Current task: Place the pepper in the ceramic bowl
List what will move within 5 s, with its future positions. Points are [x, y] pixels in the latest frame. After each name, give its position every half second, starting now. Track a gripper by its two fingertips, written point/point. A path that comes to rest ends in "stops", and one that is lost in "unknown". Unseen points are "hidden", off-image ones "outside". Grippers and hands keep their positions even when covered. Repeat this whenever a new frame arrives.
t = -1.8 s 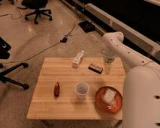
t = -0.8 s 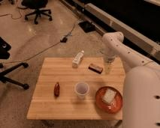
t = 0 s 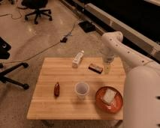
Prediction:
robot's right gripper: [105, 74]/[102, 64] [104, 73]/[101, 65] [102, 74]/[100, 65] [102, 74]/[99, 65] [101, 75]/[99, 65] [101, 75]/[98, 66] [100, 75]/[97, 66] [100, 76]/[97, 66] [98, 77]/[96, 67] [97, 77]/[95, 67] [97, 78]/[94, 68]

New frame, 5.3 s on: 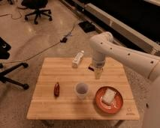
robot's right gripper: [96, 79]/[93, 68] [95, 79]/[92, 69] [94, 80]/[91, 69] [93, 80]/[90, 69] [92, 80]/[90, 69] [92, 81]/[89, 70] [90, 81]/[87, 69] [88, 80]/[85, 69] [86, 80]/[83, 69] [82, 80]/[80, 69] [80, 81]/[77, 67]

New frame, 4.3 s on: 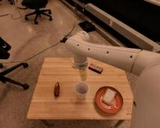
robot's right gripper: [83, 80]/[80, 69] [79, 80]/[77, 68] [77, 81]/[74, 67] [75, 81]/[73, 67] [73, 81]/[71, 67] [67, 82]/[66, 67] [65, 82]/[65, 68] [64, 83]/[65, 68] [63, 84]/[64, 69] [62, 84]/[64, 69] [62, 85]/[65, 70]

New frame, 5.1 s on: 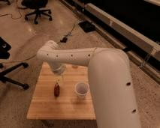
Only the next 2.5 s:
robot's right gripper: [62, 85]/[65, 71] [61, 86]/[65, 72] [61, 87]/[65, 73] [61, 88]/[65, 74] [60, 89]/[65, 75] [60, 89]/[64, 75]

